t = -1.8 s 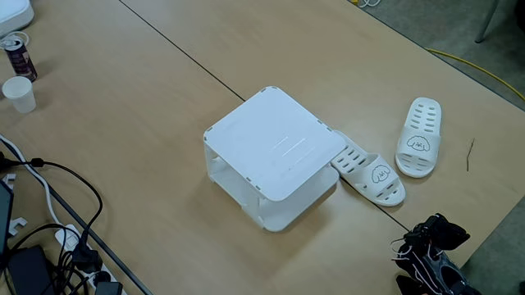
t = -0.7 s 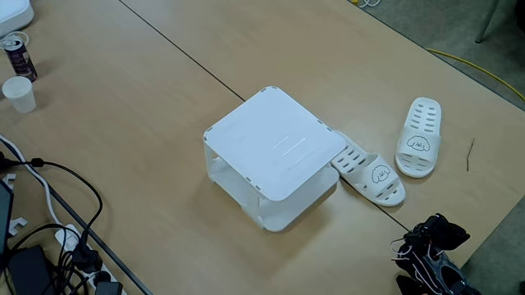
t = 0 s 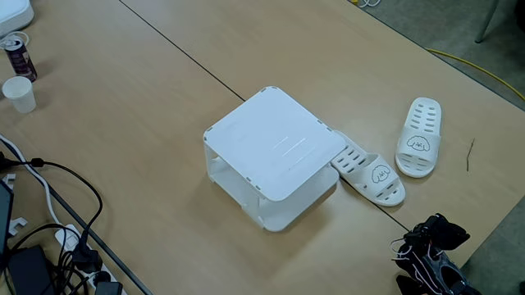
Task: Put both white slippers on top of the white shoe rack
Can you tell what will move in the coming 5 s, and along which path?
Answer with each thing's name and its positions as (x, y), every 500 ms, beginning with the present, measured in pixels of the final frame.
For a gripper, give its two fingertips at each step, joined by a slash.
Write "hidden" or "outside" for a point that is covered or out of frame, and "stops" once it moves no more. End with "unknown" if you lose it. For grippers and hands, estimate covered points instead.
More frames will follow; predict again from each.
gripper: (467, 231)/(467, 230) (467, 231)/(467, 230) (467, 231)/(467, 230) (447, 205)/(447, 205) (412, 135)/(411, 135) (392, 142)/(391, 143) (385, 177)/(385, 178) (378, 180)/(377, 189) (390, 175)/(387, 183) (393, 178)/(391, 186) (388, 169)/(385, 178)

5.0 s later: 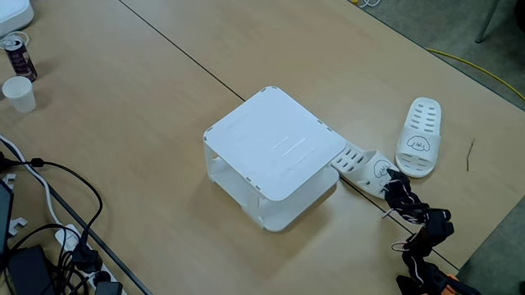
white slipper with dog face: (365, 166) (362, 164) (359, 162) (357, 161) (356, 162) (355, 162) (358, 158) (366, 109) (320, 112) (276, 125) (254, 147)
gripper: (388, 169)/(385, 178) (371, 164)/(369, 171) (361, 168)/(359, 176) (377, 164)/(375, 172) (369, 167)/(367, 175) (368, 166)/(366, 174) (372, 163)/(372, 164) (384, 119)/(384, 120) (356, 104)/(355, 105) (311, 130)/(311, 131) (287, 146)/(286, 147)

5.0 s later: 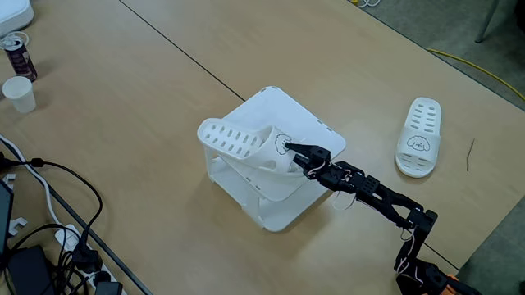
white slipper with dog face: (254, 147) (260, 142) (260, 147) (258, 152) (258, 159) (258, 161) (258, 161) (258, 161) (258, 161) (256, 160) (252, 159)
gripper: (287, 146)/(286, 147) (291, 140)/(291, 141) (292, 139)/(291, 143) (286, 145)/(285, 151) (277, 157)/(276, 163) (280, 166)/(280, 172) (289, 162)/(288, 169) (314, 172)/(313, 176) (313, 191)/(313, 192) (302, 190)/(302, 190) (294, 187)/(294, 188)

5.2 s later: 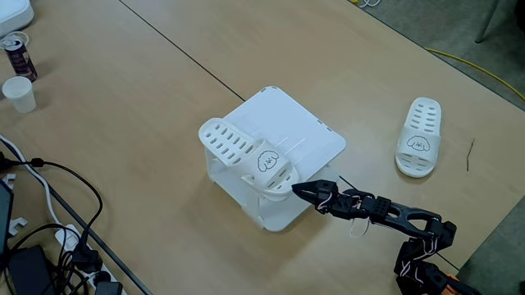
white slipper with dog face: (419, 138) (419, 138) (419, 138) (419, 138) (419, 138) (419, 138) (419, 138) (418, 132) (411, 110) (379, 85) (324, 96)
gripper: (293, 186)/(293, 187) (327, 155)/(327, 155) (432, 143)/(428, 149) (434, 155)/(429, 161) (414, 153)/(410, 160) (414, 150)/(410, 157) (422, 144)/(418, 150) (423, 143)/(422, 144) (417, 118)/(417, 119) (386, 88)/(385, 89) (332, 104)/(331, 105)

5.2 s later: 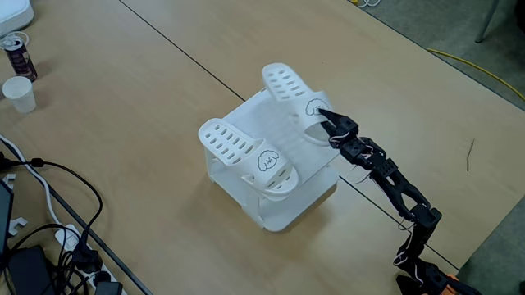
white slipper with dog face: (301, 104) (291, 118) (292, 127) (294, 129) (299, 129) (301, 130) (303, 131) stops
gripper: (319, 112)/(319, 113) (312, 127)/(311, 128) (312, 128)/(311, 133) (314, 130)/(313, 136) (325, 125)/(323, 131) (329, 130)/(327, 136) (339, 137)/(337, 143) (345, 135)/(343, 141) (361, 130)/(360, 131) (359, 136)/(359, 137) (353, 139)/(353, 140)

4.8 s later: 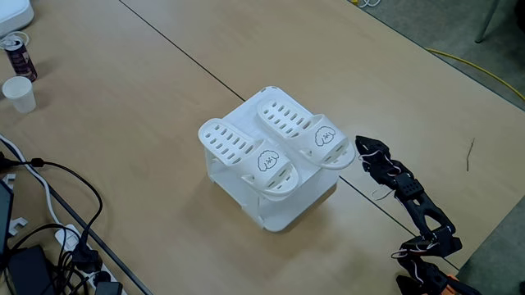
white slipper with dog face: (306, 133) (304, 134) (304, 134) (303, 133) (302, 132) (301, 131) (298, 128) (296, 125) stops
gripper: (357, 137)/(357, 138) (354, 139)/(353, 139) (362, 140)/(362, 141) (349, 169)/(349, 170) (344, 175)/(344, 176) (336, 166)/(336, 167) (332, 162)/(332, 163) (332, 162)/(332, 163) (332, 162)/(332, 163) (327, 159)/(327, 159) (335, 165)/(336, 166)

